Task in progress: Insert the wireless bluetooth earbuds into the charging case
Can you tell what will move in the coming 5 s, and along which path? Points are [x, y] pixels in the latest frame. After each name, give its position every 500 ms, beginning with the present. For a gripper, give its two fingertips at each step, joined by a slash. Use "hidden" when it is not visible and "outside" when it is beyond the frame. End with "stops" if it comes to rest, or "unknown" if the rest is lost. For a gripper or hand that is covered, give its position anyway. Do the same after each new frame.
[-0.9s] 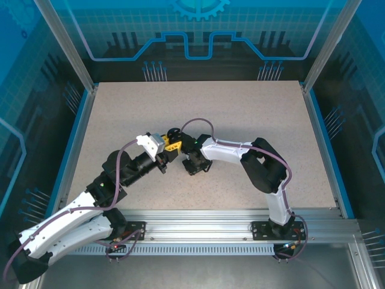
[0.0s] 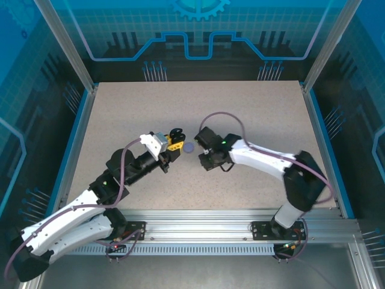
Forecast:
black charging case: [177, 135] [196, 138] [209, 139] [213, 138] stops
robot's left gripper: [179, 139]/[182, 142] [198, 141]/[201, 145] [213, 143]/[216, 146] stops
robot's right gripper: [207, 163]/[210, 162] [228, 137]/[231, 136] [225, 135]/[228, 132] [218, 134]/[221, 131] [217, 135]/[220, 132] [216, 136]/[219, 133] [214, 138]/[217, 135] [212, 140]/[218, 134] [215, 132]/[226, 122] [225, 135]/[241, 122] [223, 140]/[235, 124]

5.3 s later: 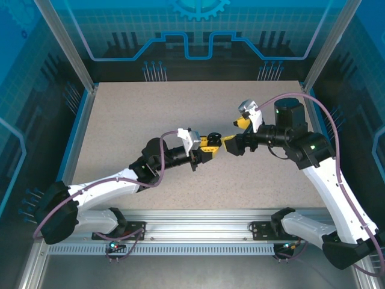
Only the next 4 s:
black charging case: [214, 139] [214, 139] [214, 142] [214, 145] [214, 161] hidden hidden [212, 171] [212, 171]
robot's left gripper: [216, 143]/[218, 147] [216, 143]/[218, 147] [216, 143]/[218, 147] [215, 145]/[217, 148] [211, 172]/[214, 173] [213, 174]/[216, 175] [201, 167]/[214, 171] [162, 134]/[182, 137] [121, 143]/[142, 140]
robot's right gripper: [223, 140]/[234, 124] [214, 143]/[221, 133] [214, 145]/[219, 135] [226, 139]/[241, 129] [249, 141]/[269, 139] [252, 143]/[272, 142] [259, 146]/[282, 146] [263, 147]/[286, 148] [257, 143]/[278, 144]

